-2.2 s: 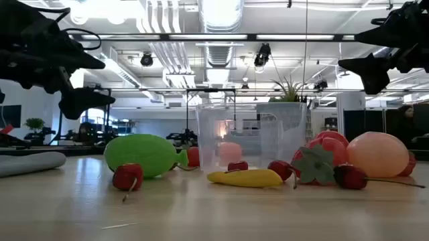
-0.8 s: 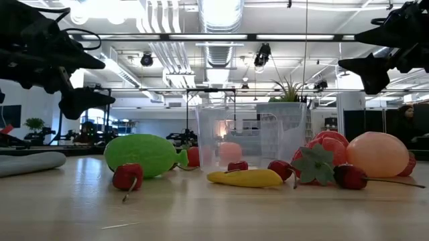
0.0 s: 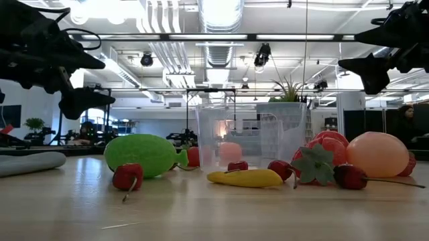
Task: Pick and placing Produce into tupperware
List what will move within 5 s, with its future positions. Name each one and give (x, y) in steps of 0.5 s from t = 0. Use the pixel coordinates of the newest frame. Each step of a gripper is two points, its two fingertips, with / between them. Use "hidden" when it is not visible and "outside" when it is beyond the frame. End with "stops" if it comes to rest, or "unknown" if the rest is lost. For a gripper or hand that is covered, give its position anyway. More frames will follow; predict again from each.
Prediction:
robot's left gripper: (110, 107)/(103, 78) (110, 107)/(103, 78) (110, 107)/(103, 78) (112, 104)/(105, 78) (122, 73)/(116, 34) (122, 56)/(113, 16) (123, 56)/(113, 16) (125, 64)/(117, 25) stops
robot's right gripper: (353, 43)/(339, 65) (348, 40)/(337, 65) outside/(338, 13) outside/(324, 19) outside outside (313, 15)/(327, 33) (345, 85)/(359, 90) (338, 119)/(348, 119) (327, 121)/(343, 120) (328, 136)/(347, 131)

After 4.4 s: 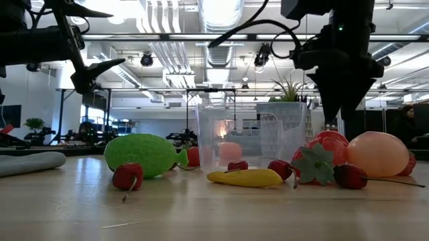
robot's right gripper: (329, 122)/(344, 120) (324, 130)/(344, 126) (324, 148)/(341, 141) (323, 161)/(336, 153) (327, 163)/(338, 155) (325, 160)/(336, 154) (324, 148)/(335, 144) (327, 155)/(340, 149) (328, 159)/(341, 152) stops

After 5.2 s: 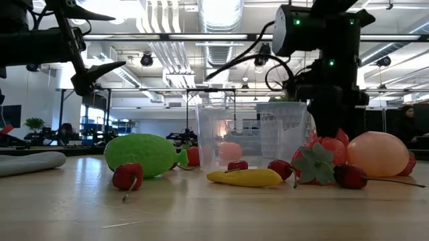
large red toy fruit: (330, 144) (285, 116) (248, 103) (248, 144) stops
robot's left gripper: (125, 68)/(119, 29) (125, 68)/(119, 29) (125, 68)/(119, 29) (126, 66)/(119, 27) (127, 72)/(101, 32) (154, 115)/(132, 88) (159, 113)/(145, 78) (156, 123)/(146, 93) (164, 146)/(156, 140) (169, 152)/(162, 150) (165, 160)/(161, 161)
robot's right gripper: (325, 148)/(337, 145) (265, 73)/(278, 86) (244, 90)/(259, 101) (248, 64)/(267, 75) (272, 69)/(288, 74) (277, 46)/(289, 53) outside/(318, 10) (303, 5)/(318, 18) (306, 9)/(321, 21) (311, 12)/(327, 25) (311, 13)/(327, 25)

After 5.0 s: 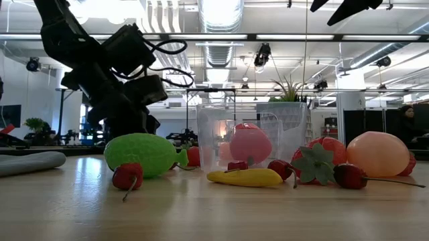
small dark red fruit: hidden hidden hidden hidden (193, 69) (214, 85) hidden hidden hidden hidden hidden
robot's left gripper: (165, 160)/(161, 161) (170, 158)/(167, 159) (175, 162)/(173, 163) (176, 157)/(175, 157) (179, 92)/(179, 91) (229, 85)/(229, 82) (223, 95)/(226, 82) (194, 58)/(194, 40) (174, 78)/(174, 64) stops
robot's right gripper: (311, 13)/(327, 25) (311, 13)/(327, 25) (311, 13)/(327, 25) (311, 13)/(327, 25) (311, 14)/(327, 26) (313, 21)/(330, 33) (318, 29)/(334, 43) (349, 47)/(352, 66) (421, 103)/(395, 100) outside/(404, 123) (426, 158)/(380, 146)

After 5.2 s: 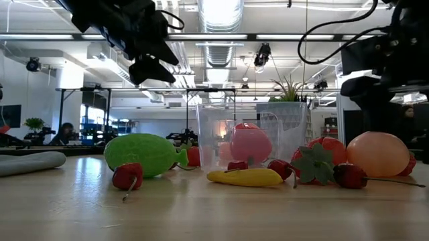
red toy strawberry: (402, 163) (405, 163) (414, 160) (415, 156) (384, 139) (311, 108) (267, 89) hidden (265, 153) stops
robot's left gripper: (175, 79)/(178, 64) (175, 79)/(178, 65) (175, 80)/(179, 66) (175, 80)/(178, 67) (175, 80)/(178, 67) (175, 80)/(178, 67) (174, 81)/(178, 68) (175, 81)/(178, 67) (175, 81)/(178, 67) (176, 112)/(178, 104) (184, 139)/(179, 138)
robot's right gripper: (427, 165)/(374, 152) (425, 168)/(376, 156) outside/(390, 172) outside/(397, 171) (401, 143)/(380, 140) (277, 83)/(279, 88) (256, 106)/(261, 107) (245, 98)/(257, 102) (290, 115)/(292, 112) (303, 95)/(304, 98) (321, 91)/(329, 98)

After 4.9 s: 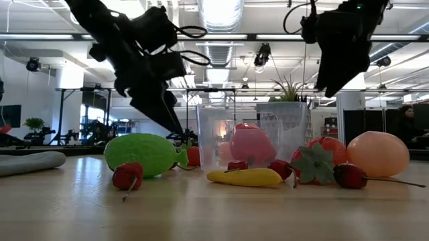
red toy strawberry: (192, 156) (192, 156) (197, 155) (197, 143) (195, 138) (190, 145) (186, 152) stops
small pink fruit: hidden hidden hidden hidden hidden hidden hidden hidden (211, 95) (231, 96) hidden
robot's left gripper: (182, 134)/(177, 132) (187, 147)/(184, 149) (189, 156)/(188, 158) (189, 156)/(189, 157) (199, 88)/(200, 88) (178, 132)/(177, 132) (168, 152)/(167, 153) (170, 142)/(170, 143) (214, 84)/(214, 81) (240, 92)/(242, 88) (226, 84)/(227, 74)
robot's right gripper: (319, 90)/(327, 98) (315, 91)/(323, 99) (314, 91)/(322, 98) (313, 90)/(322, 98) (309, 88)/(318, 97) (304, 85)/(314, 95) (303, 85)/(313, 95) (303, 85)/(312, 94) (304, 86)/(313, 95) (305, 85)/(316, 96) (305, 85)/(316, 96)

